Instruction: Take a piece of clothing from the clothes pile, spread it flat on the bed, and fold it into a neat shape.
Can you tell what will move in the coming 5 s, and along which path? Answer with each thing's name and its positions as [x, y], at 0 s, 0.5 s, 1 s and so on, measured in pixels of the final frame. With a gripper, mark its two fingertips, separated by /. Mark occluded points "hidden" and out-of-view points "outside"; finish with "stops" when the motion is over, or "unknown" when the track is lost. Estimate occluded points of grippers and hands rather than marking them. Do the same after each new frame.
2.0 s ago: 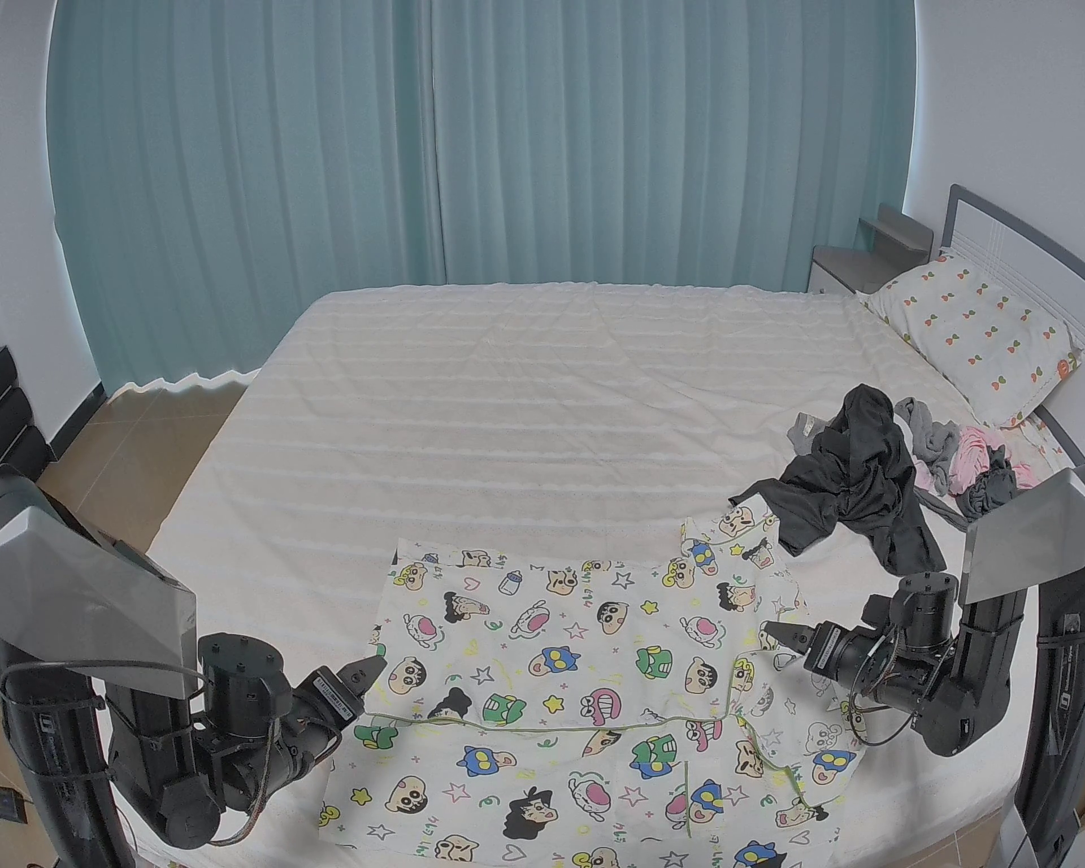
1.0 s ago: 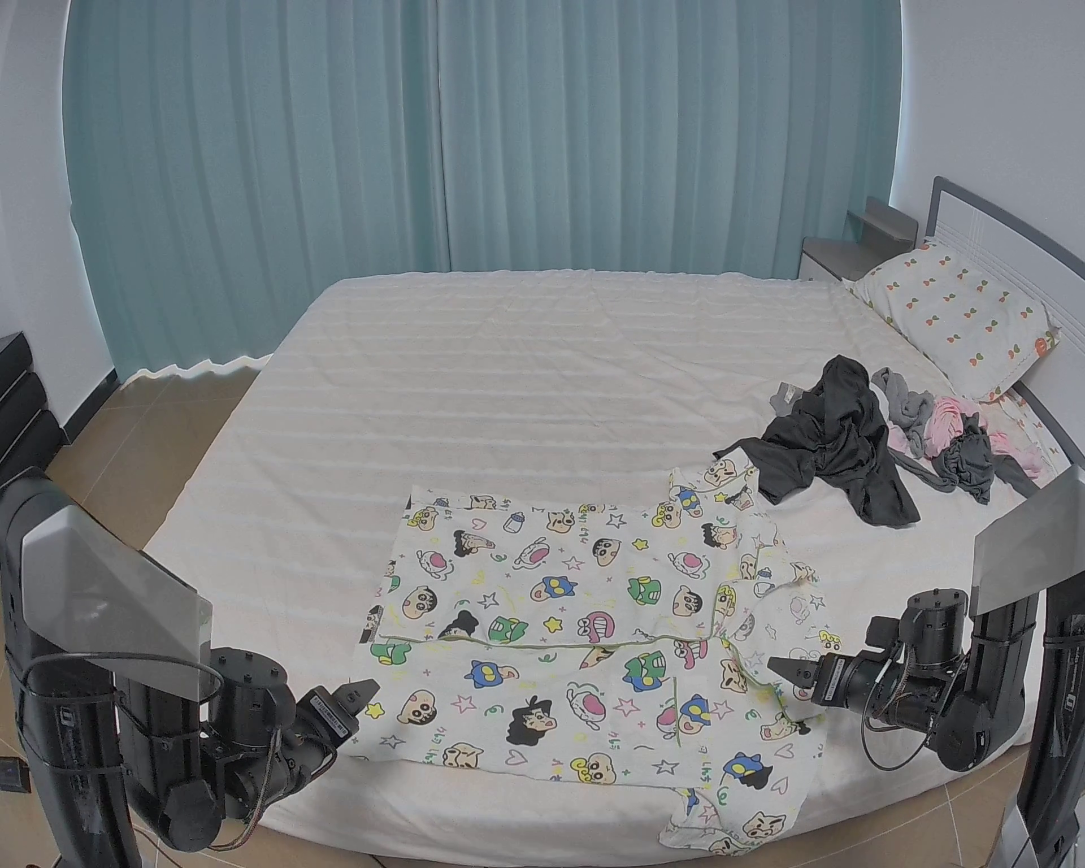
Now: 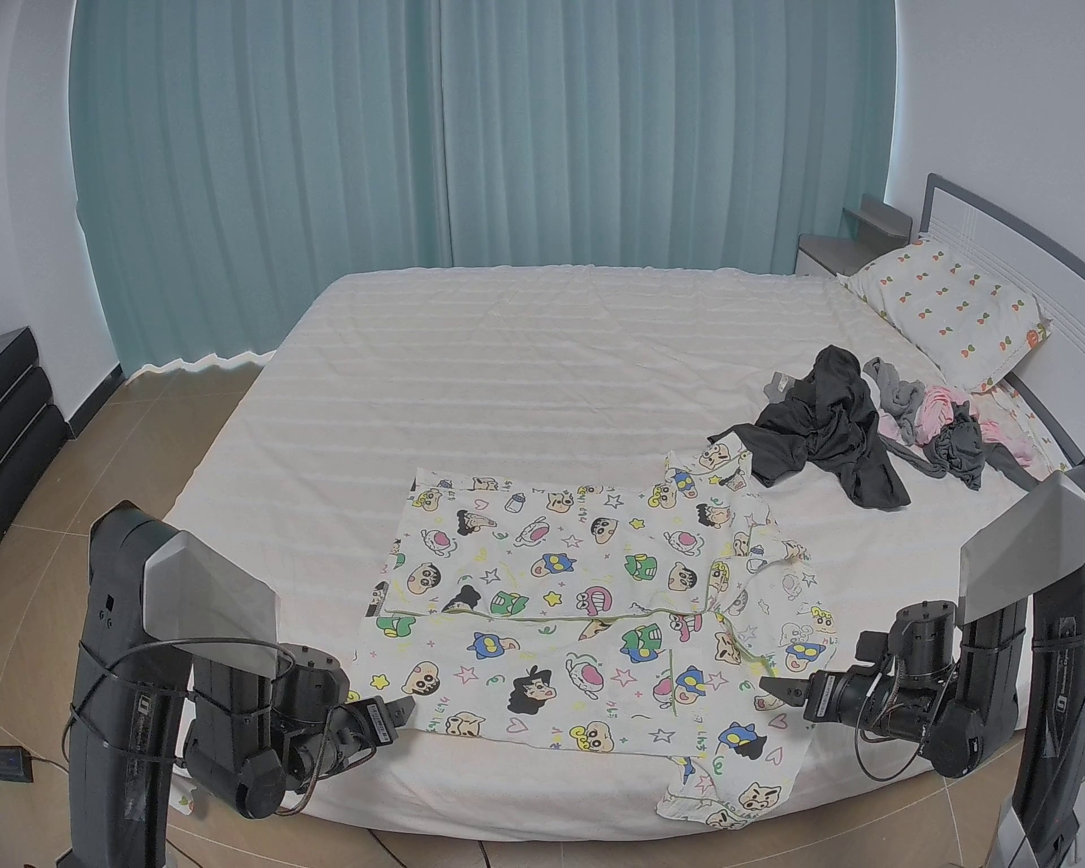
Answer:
white cartoon-print pajama shirt: [602, 622] [602, 622] [602, 619] [602, 615] [602, 614] [601, 617] [598, 620] [597, 624] [598, 631] [600, 639] [602, 644]
robot's left gripper: [350, 718]/[406, 706] [369, 711]/[372, 710] [359, 680]/[362, 679] [344, 647]/[347, 645] [359, 643]/[362, 642] [358, 666]/[361, 664] [356, 698]/[359, 697] [367, 718]/[371, 717] [369, 748]/[372, 747] [368, 762]/[372, 762] [372, 761]/[375, 760]
robot's right gripper: [763, 681]/[819, 684] [769, 721]/[827, 712] [756, 760]/[813, 739] [746, 770]/[799, 749] [722, 783]/[773, 758] [734, 776]/[751, 768] [751, 770]/[753, 769] [772, 770]/[774, 769] [785, 769]/[787, 768] [798, 795]/[799, 794] [806, 796]/[807, 795]

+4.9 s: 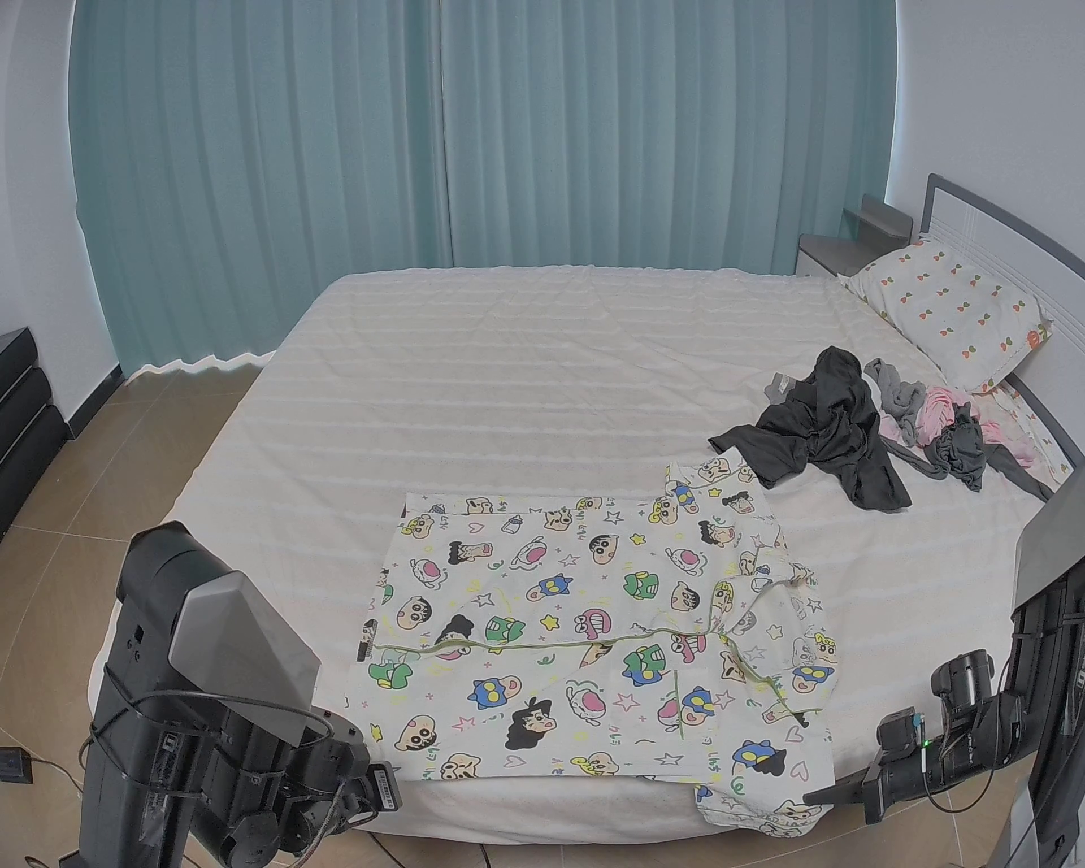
white cartoon-print pajama shirt: [602, 646] [604, 637] [605, 620] [607, 601] [606, 591] stops
robot's left gripper: [370, 767]/[374, 766] [372, 714]/[376, 713] [382, 675]/[385, 675] [384, 618]/[387, 617] [397, 596]/[401, 595] [399, 593]/[409, 589] [339, 591]/[394, 551] [315, 638]/[357, 581] [305, 647]/[325, 574] [305, 650]/[329, 581] [311, 668]/[338, 602]
robot's right gripper: [806, 800]/[807, 798] [808, 743]/[810, 742] [807, 682]/[808, 681] [799, 636]/[800, 636] [788, 612]/[790, 612] [775, 601]/[785, 601] [785, 583]/[824, 592] [790, 556]/[822, 584] [741, 592]/[774, 623] [745, 614]/[784, 635] [770, 584]/[801, 616]

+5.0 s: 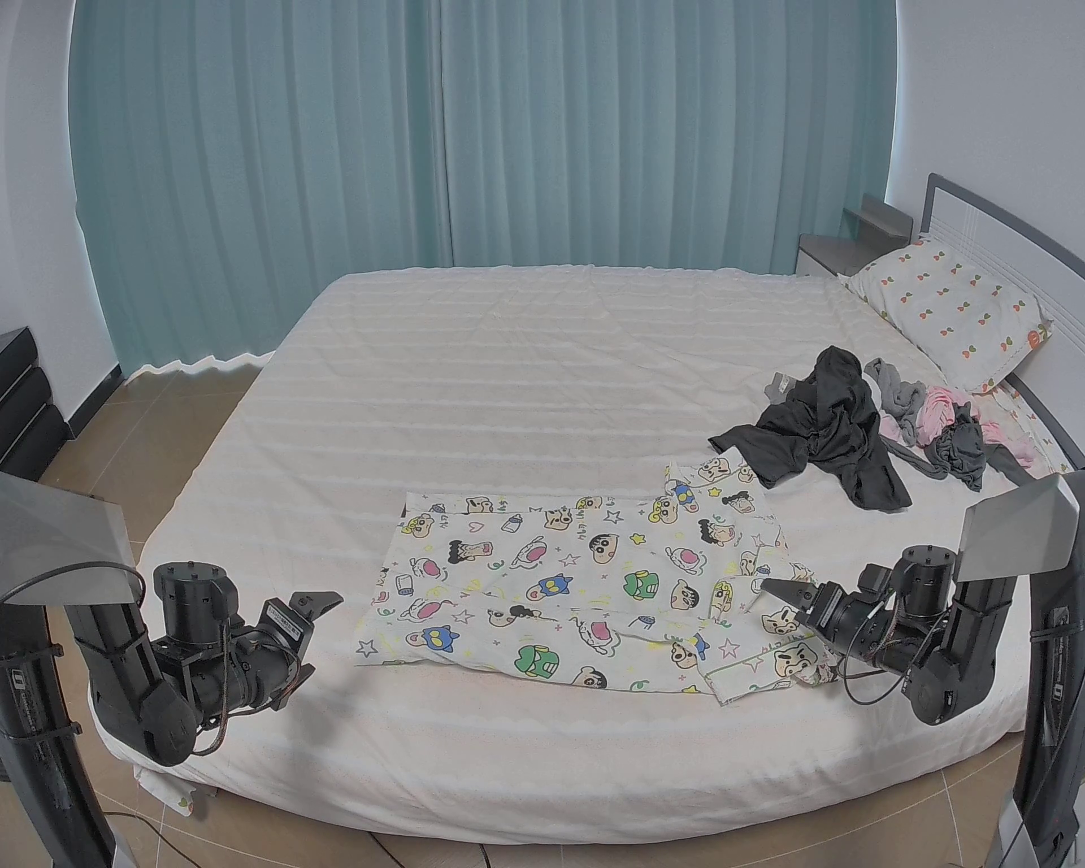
white cartoon-print pajama shirt: [604, 587] [604, 612] [604, 647] [604, 656] stops
robot's left gripper: [311, 668]/[338, 602] [310, 675]/[337, 610] [315, 676]/[357, 630] [330, 684]/[390, 683] [354, 669]/[409, 677] [358, 679]/[412, 689] [380, 691]/[383, 691] [367, 685]/[370, 685] [351, 682]/[409, 694] stops
robot's right gripper: [770, 584]/[801, 616] [783, 577]/[813, 613] [781, 584]/[814, 616] [774, 596]/[810, 624] [765, 614]/[804, 636] stops

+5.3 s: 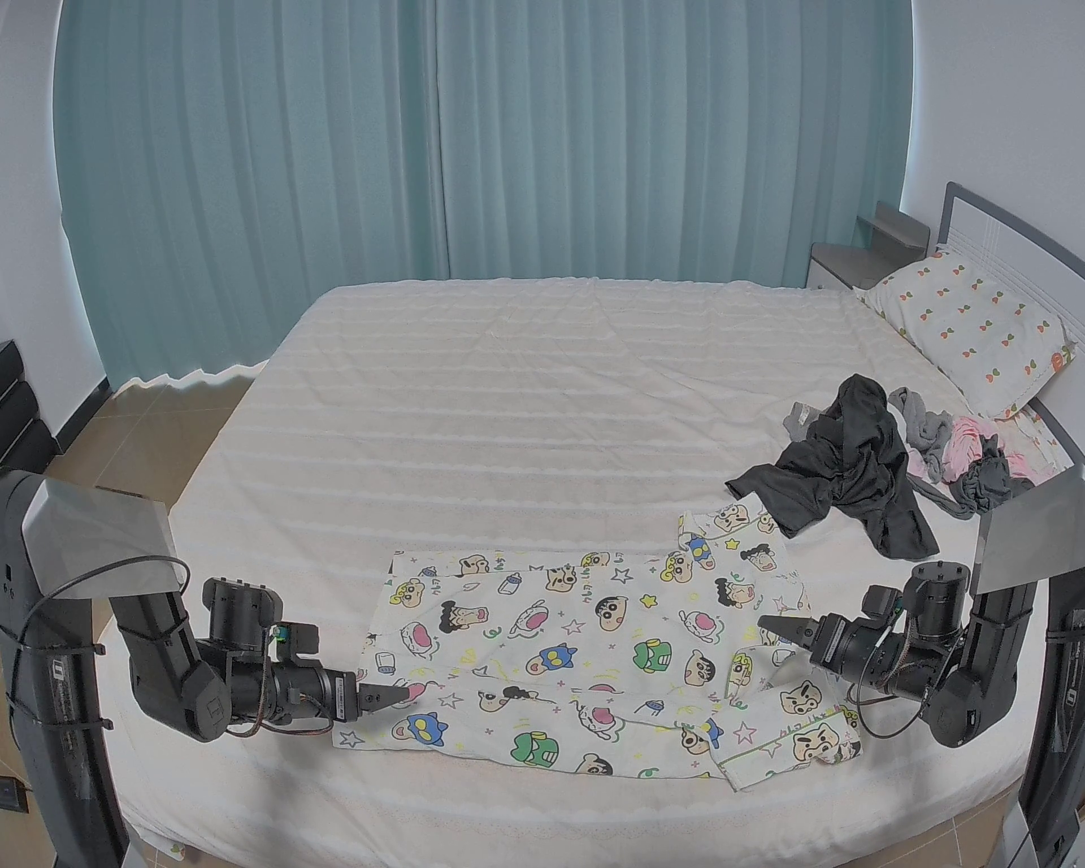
robot's left gripper: [347, 683]/[406, 694] [349, 685]/[408, 697] [366, 692]/[424, 703] [367, 679]/[423, 680] [372, 694]/[428, 704] [384, 695]/[387, 696] [379, 705]/[382, 705] [377, 710]/[379, 710] [376, 715]/[378, 715] [366, 717]/[369, 718] [364, 708]/[367, 708]
robot's right gripper: [762, 620]/[802, 641] [762, 620]/[803, 641] [762, 620]/[803, 641] [763, 619]/[803, 640] [762, 620]/[802, 641] [760, 622]/[801, 643] [767, 649]/[815, 654] [777, 676]/[825, 680] [792, 690]/[794, 690] [798, 650]/[800, 650] [801, 615]/[803, 615]

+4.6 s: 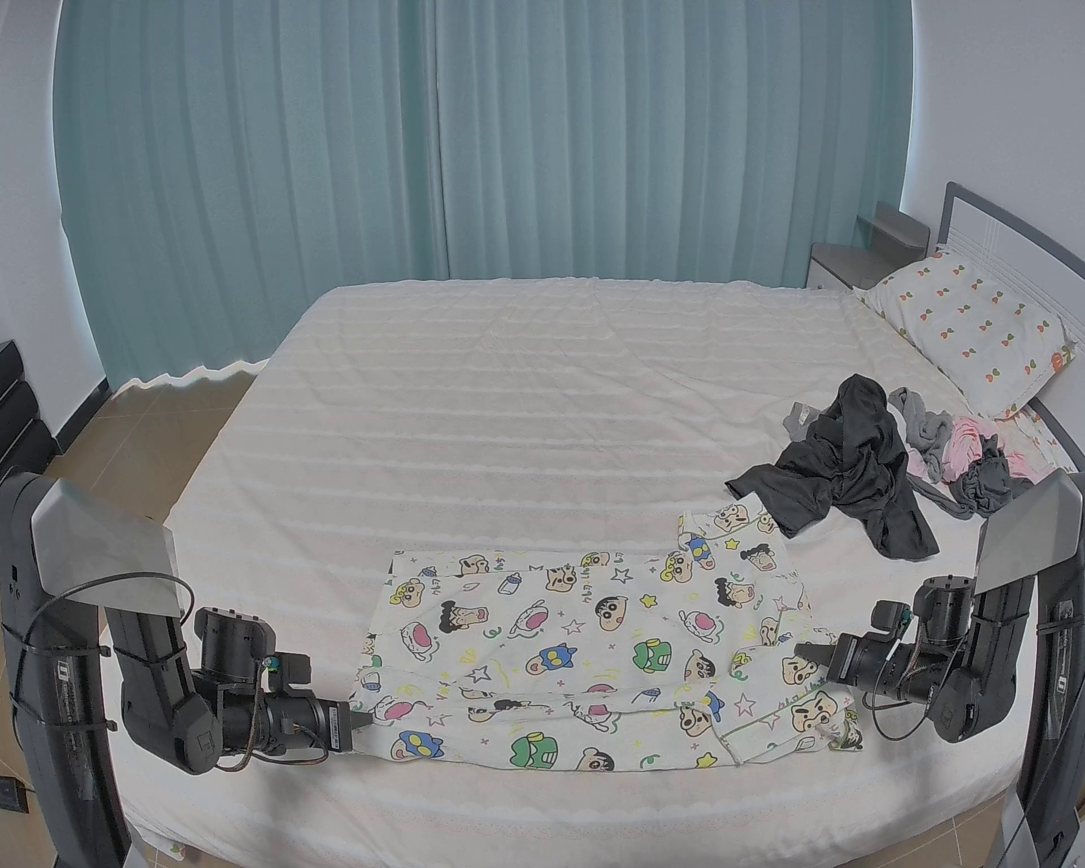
white cartoon-print pajama shirt: [600, 656] [599, 650] [598, 649] [598, 649] [601, 672] stops
robot's left gripper: [366, 717]/[368, 717] [365, 706]/[368, 706] [340, 700]/[393, 701] [344, 681]/[391, 642] [344, 651]/[390, 613] [352, 615]/[411, 595] [384, 603]/[444, 587] [385, 611]/[444, 596] [391, 612]/[443, 599] [407, 587]/[410, 586] [401, 552]/[404, 551]
robot's right gripper: [798, 643]/[800, 644] [800, 617]/[802, 618] [777, 617]/[815, 632] [793, 607]/[834, 626] [803, 593]/[844, 613] [798, 596]/[840, 615] [783, 611]/[826, 627] [781, 614]/[824, 630] [776, 619]/[820, 634] [775, 614]/[818, 629] [773, 572]/[817, 590]

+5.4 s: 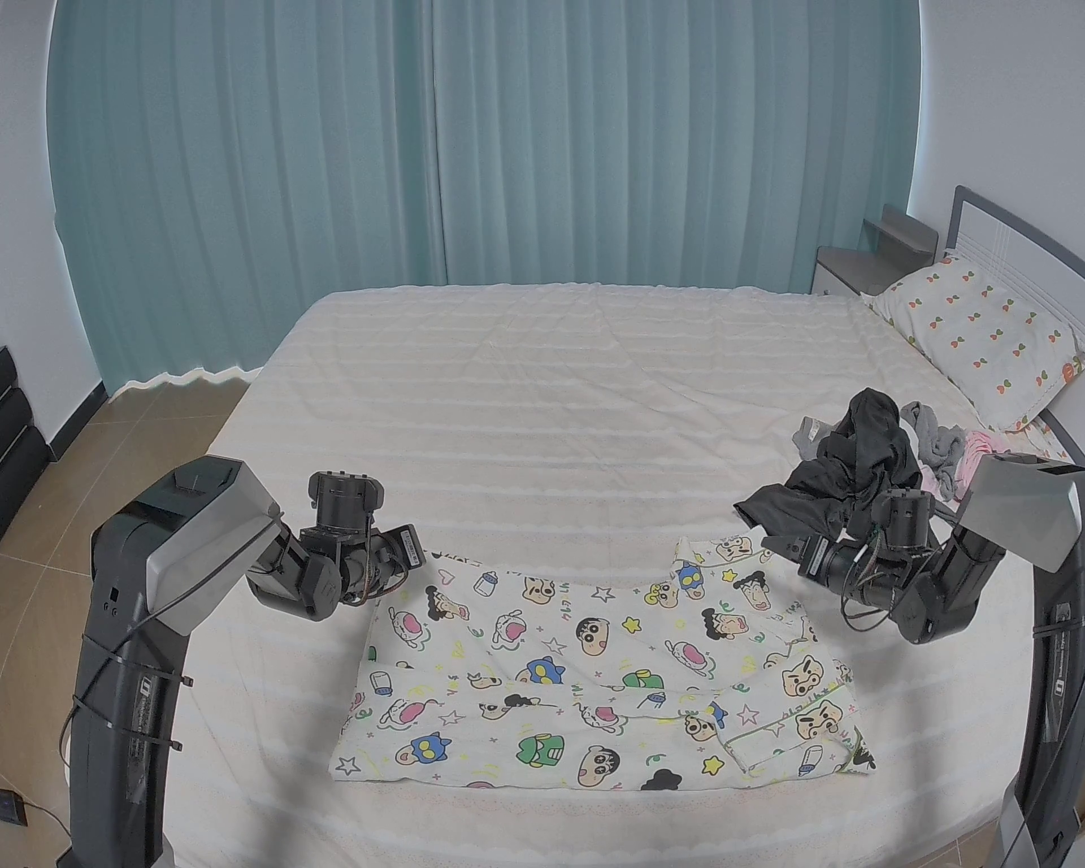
robot's left gripper: [401, 550]/[404, 549] [402, 555]/[405, 555] [398, 559]/[401, 558] [392, 549]/[395, 548] [387, 550]/[390, 549] [387, 554]/[390, 553] [387, 554]/[390, 553] [392, 555]/[395, 554] [391, 559]/[394, 558] [381, 568]/[384, 567] [367, 607]/[371, 606]
robot's right gripper: [764, 537]/[807, 560] [737, 545]/[781, 569] [742, 554]/[746, 556] [749, 526]/[750, 528] [758, 529]/[760, 530] [769, 533]/[770, 534] [751, 533]/[767, 549] [716, 549]/[740, 570] [753, 550]/[754, 551] [776, 558]/[777, 559] [785, 605]/[786, 606]

